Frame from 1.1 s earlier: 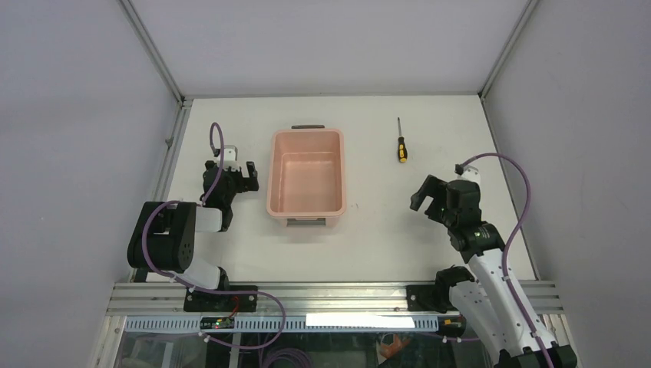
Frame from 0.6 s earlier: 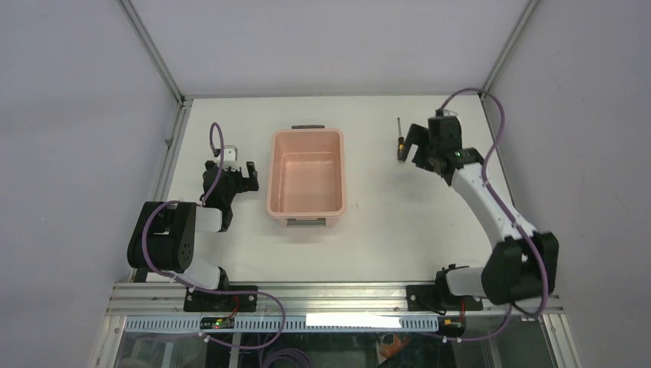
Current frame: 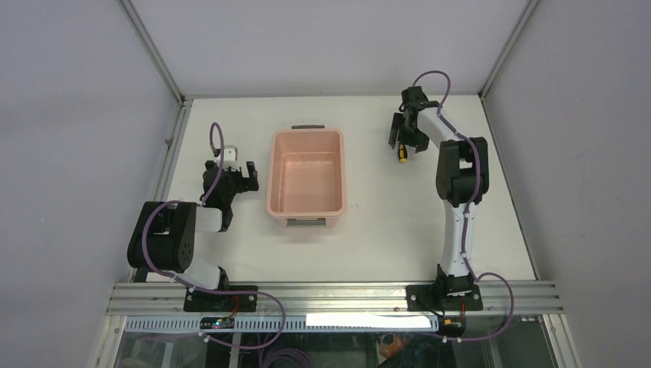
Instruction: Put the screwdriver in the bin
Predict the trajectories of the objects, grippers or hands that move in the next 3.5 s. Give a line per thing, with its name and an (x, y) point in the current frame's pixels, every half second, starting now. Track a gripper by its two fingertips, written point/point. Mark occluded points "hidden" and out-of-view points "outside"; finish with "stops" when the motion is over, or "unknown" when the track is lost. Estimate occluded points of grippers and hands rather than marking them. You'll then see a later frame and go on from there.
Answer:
black and yellow screwdriver: (401, 141) (395, 141) (375, 139) (322, 160) (307, 189) hidden (306, 192) (306, 192)
right gripper: (392, 147)/(417, 151) (392, 148)/(400, 149) (371, 148)/(380, 149) (321, 173)/(331, 172) (302, 201)/(314, 200) (294, 197)/(326, 196) (318, 167)/(362, 168) (384, 158)/(429, 163)

